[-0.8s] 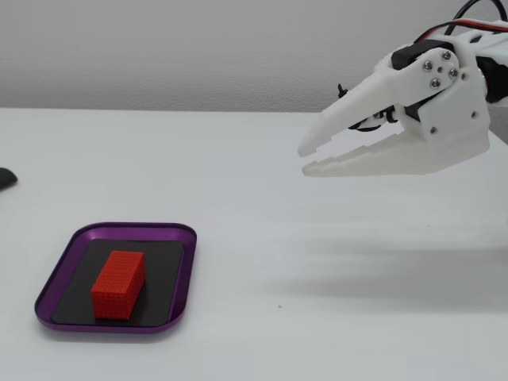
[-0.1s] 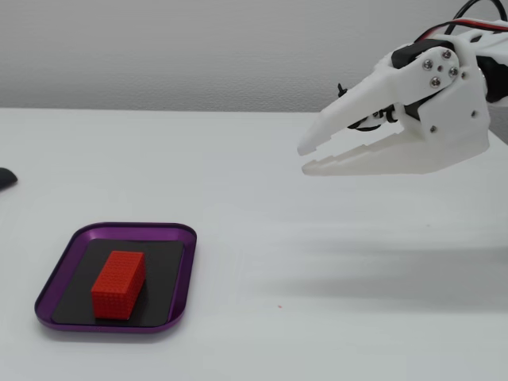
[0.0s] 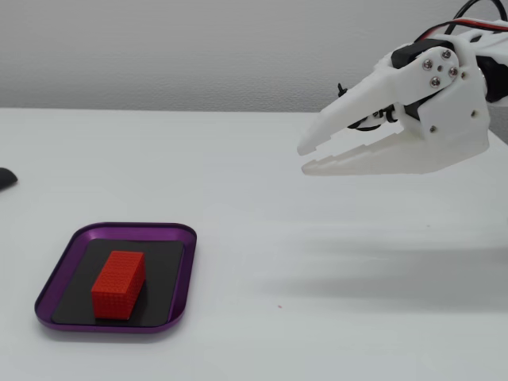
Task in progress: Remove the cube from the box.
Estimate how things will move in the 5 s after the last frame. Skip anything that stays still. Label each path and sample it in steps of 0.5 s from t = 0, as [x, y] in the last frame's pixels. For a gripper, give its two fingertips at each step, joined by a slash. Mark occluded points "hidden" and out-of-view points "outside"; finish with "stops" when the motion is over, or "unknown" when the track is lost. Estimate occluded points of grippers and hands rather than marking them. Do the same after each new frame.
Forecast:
red block: [118, 285] [118, 285] [118, 285] [118, 285] [118, 285] [118, 285] [121, 284] [133, 251] [133, 101] [242, 183] [291, 245]
white robot gripper: [300, 153]/[303, 169] [295, 144]/[298, 162] [194, 171]/[232, 194] [25, 207]/[118, 245] [48, 218]/[133, 252] [63, 247]/[147, 275] [82, 273]/[157, 294] [108, 253]/[153, 267] [106, 100]/[149, 128] [215, 180]/[264, 196] [264, 240]/[313, 252]

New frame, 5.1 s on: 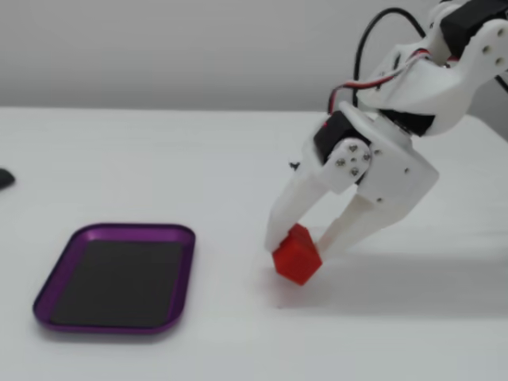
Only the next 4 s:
red block: [296, 253] [288, 262] [281, 271] [278, 275] stops
white robot gripper: [270, 248]/[318, 260] [260, 238]/[308, 255] [249, 228]/[298, 251] [270, 90]/[302, 124] [300, 13]/[316, 97] [293, 152]/[314, 189] [310, 174]/[314, 189] stops

